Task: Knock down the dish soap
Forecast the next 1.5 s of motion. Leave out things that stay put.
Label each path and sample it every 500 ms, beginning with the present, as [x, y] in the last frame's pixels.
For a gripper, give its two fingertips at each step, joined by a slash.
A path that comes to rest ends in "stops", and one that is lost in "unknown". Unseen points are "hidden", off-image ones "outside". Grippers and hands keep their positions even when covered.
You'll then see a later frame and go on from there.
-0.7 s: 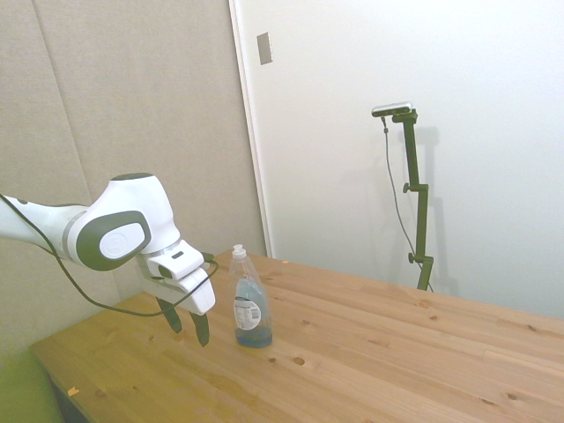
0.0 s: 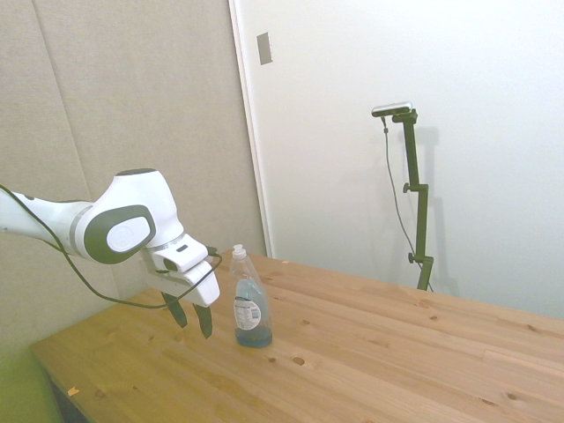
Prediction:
gripper: [207, 332]/[184, 321] [214, 308]/[200, 304] [230, 301]/[225, 300] [247, 284]/[247, 284]

